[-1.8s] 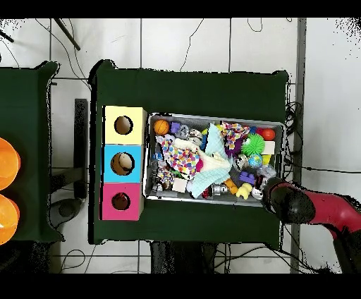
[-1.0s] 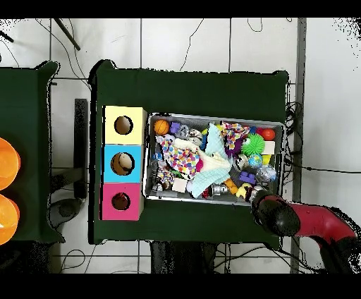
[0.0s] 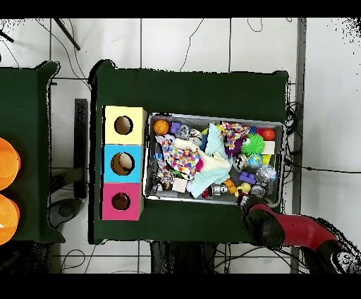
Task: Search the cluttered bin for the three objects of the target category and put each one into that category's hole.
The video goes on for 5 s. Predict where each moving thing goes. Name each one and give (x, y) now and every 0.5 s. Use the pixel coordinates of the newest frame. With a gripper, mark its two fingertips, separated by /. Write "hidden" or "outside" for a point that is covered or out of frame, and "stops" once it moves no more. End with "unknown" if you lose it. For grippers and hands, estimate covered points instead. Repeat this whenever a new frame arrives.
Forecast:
gripper: (242, 192)/(252, 194) (241, 190)/(251, 193) (244, 191)/(248, 193) (245, 191)/(245, 191) (244, 191)/(244, 191) (241, 188)/(241, 188) (230, 171)/(230, 171) (224, 163)/(233, 168) (231, 165)/(240, 171) (241, 174)/(249, 180) (242, 183)/(251, 190)

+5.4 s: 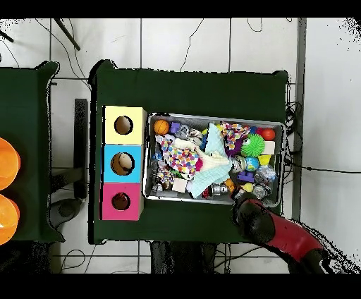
yellow plush keychain toy: (245, 188) (246, 188) (248, 189) (250, 190) (252, 190) stops
gripper: (239, 187)/(247, 193) (235, 189)/(243, 195) (237, 189)/(245, 195) (240, 190)/(248, 197) (243, 191)/(251, 197) (248, 193)/(250, 194) (246, 192)/(246, 192) (241, 189)/(249, 195) (242, 189)/(250, 195) (242, 189)/(250, 195) (246, 192)/(254, 198)

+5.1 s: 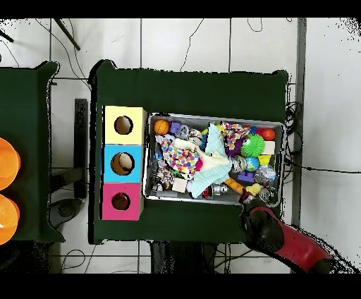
yellow plush keychain toy: (253, 190) (254, 189) (254, 187) (255, 186) (255, 186) (248, 182) (241, 177) hidden hidden (245, 162) (246, 166)
purple toy brick: (245, 177) (245, 177) (245, 177) (245, 177) (245, 177) (241, 174) (236, 171) (236, 170) hidden hidden hidden
shiny silver ball: (237, 164) (237, 164) (237, 164) (237, 164) (237, 164) (237, 162) (237, 159) (237, 157) (239, 152) (240, 151) (240, 160)
gripper: (247, 192)/(255, 198) (247, 190)/(255, 197) (248, 186)/(255, 192) (250, 187)/(254, 191) (252, 189)/(252, 189) (243, 183)/(243, 183) (240, 177)/(240, 177) (238, 173)/(238, 173) (236, 167)/(237, 167) (238, 166)/(238, 166) (239, 171)/(239, 171)

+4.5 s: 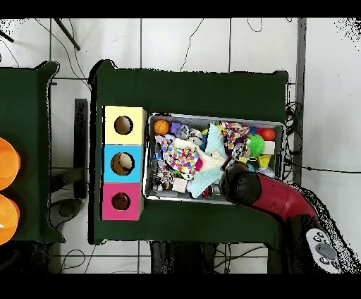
yellow plush keychain toy: (245, 162) (246, 166) (230, 178) (209, 186) (176, 201) (150, 213) (133, 222) (127, 224) (123, 225) (116, 226) (112, 223)
shiny silver ball: (240, 151) (240, 160) stops
gripper: (238, 166)/(238, 166) (239, 171)/(239, 171) (226, 184)/(226, 184) (204, 191)/(204, 191) (172, 202)/(172, 202) (144, 217)/(144, 217) (132, 221)/(132, 221) (125, 224)/(125, 224) (123, 224)/(123, 224) (115, 226)/(115, 226) (109, 221)/(109, 221)

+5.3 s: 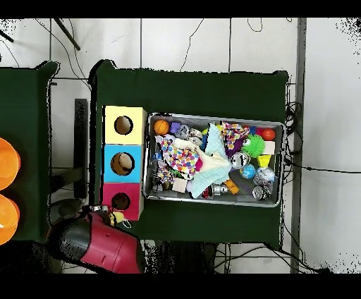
yellow plush keychain toy: (116, 217) (126, 205) (128, 196) (126, 194) (122, 194) (124, 192) (126, 190) (125, 191) (118, 196) (119, 204) (120, 206)
gripper: (114, 217)/(114, 217) (125, 203)/(125, 203) (126, 195)/(126, 195) (123, 192)/(123, 192) (120, 193)/(120, 193) (122, 192)/(122, 192) (124, 189)/(124, 189) (123, 189)/(123, 190) (117, 195)/(117, 195) (118, 205)/(118, 205) (118, 205)/(118, 205)

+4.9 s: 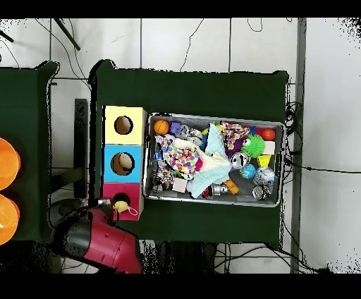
gripper: (118, 205)/(118, 205) (118, 205)/(118, 205) (118, 205)/(118, 205) (122, 199)/(122, 199) (131, 195)/(131, 195) (130, 196)/(130, 196) (129, 194)/(131, 202) (129, 194)/(131, 202) (130, 195)/(130, 197) stops

